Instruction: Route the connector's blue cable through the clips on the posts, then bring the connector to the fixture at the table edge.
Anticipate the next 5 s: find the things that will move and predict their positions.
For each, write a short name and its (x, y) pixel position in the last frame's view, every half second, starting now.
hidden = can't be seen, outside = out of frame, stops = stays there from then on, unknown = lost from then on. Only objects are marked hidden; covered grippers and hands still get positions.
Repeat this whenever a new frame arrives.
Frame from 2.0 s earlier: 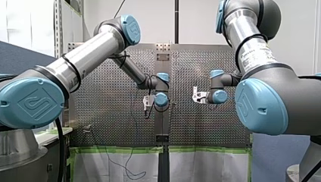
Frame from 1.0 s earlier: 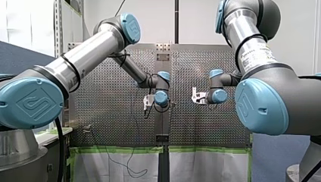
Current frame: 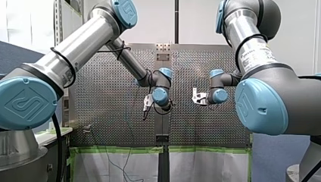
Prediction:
robot's left gripper: (168, 107) (172, 106) (173, 106) (174, 102) (178, 96) (173, 88) (167, 80) (160, 73) (157, 67) (151, 72) (146, 88)

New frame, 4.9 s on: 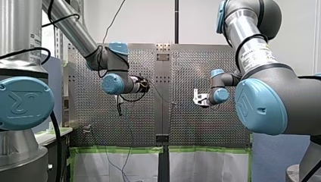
blue cable with connector: (131, 132) (134, 130) (136, 126) (139, 120) (143, 115) (146, 112) (147, 112) stops
robot's left gripper: (147, 86) (142, 95) (140, 98) stops
robot's right gripper: (202, 103) (205, 100) (209, 85) (219, 74) (230, 63) (238, 57) (237, 68) (239, 67) (243, 74) (244, 73) (241, 74)

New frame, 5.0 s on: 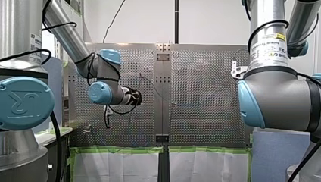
robot's right gripper: (241, 74) (237, 78) (234, 77) (241, 77) (243, 76) (241, 77) (239, 77) stops

